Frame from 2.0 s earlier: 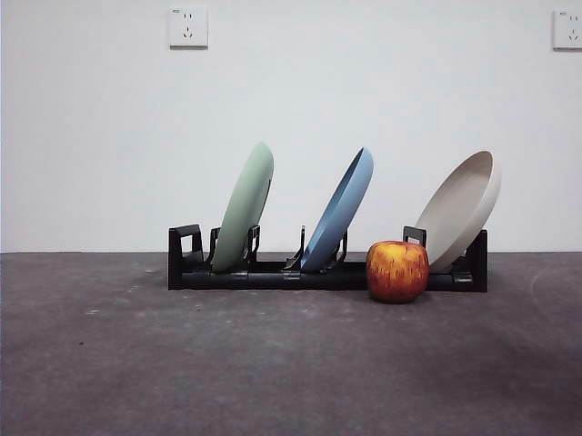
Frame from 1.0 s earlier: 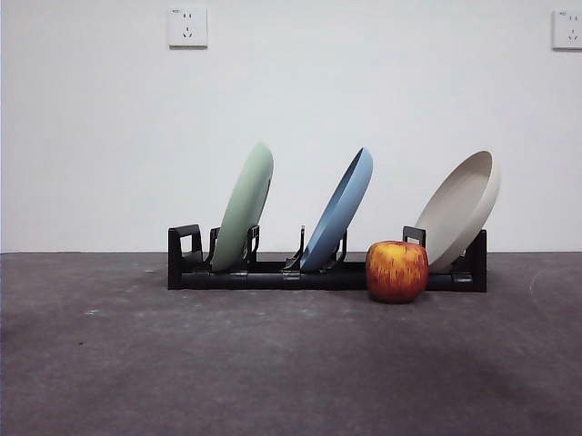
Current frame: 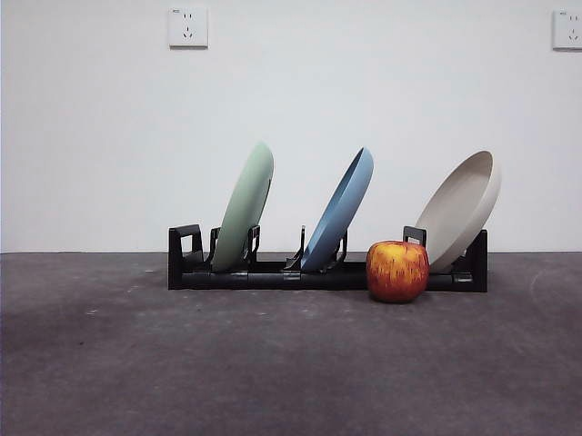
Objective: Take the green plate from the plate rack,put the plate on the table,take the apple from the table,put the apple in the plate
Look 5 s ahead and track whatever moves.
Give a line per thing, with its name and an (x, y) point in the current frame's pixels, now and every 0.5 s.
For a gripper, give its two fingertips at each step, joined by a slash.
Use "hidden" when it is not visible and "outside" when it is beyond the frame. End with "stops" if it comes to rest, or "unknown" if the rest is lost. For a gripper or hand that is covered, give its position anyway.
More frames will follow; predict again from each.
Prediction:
green plate: (242, 206) (242, 206) (242, 206) (242, 206) (242, 206) (243, 198) (238, 146) (215, 79) (238, 182) (248, 292) (260, 318)
left gripper: outside outside (156, 24)/(200, 0) (214, 124)/(263, 96) (238, 177)/(279, 164) (256, 165)/(266, 167) (249, 104)/(258, 106) (235, 31)/(244, 34) (265, 172)/(270, 178) (248, 278)/(261, 300) (240, 298)/(274, 339)

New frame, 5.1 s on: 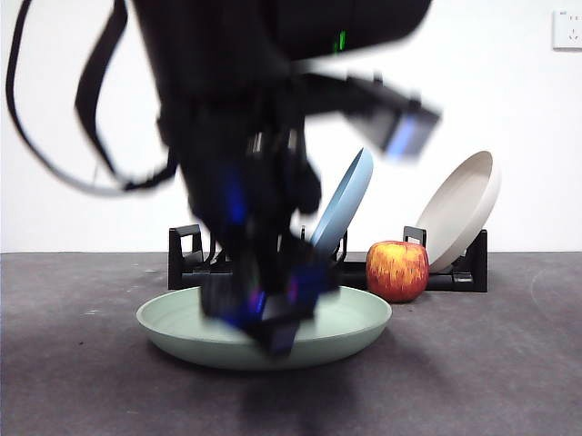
red-yellow apple: (397, 272) (397, 272) (397, 272) (397, 272) (398, 272) (389, 257) (324, 212) (283, 283) (285, 290) (289, 290) (291, 291)
right gripper: outside (478, 8)/(545, 70) (379, 191)/(455, 211) (365, 244)/(438, 257) (364, 259)/(434, 269) (358, 255)/(419, 262) (290, 212)/(356, 218) (246, 288)/(320, 281) (242, 262)/(324, 261) (323, 128)/(413, 160) outside

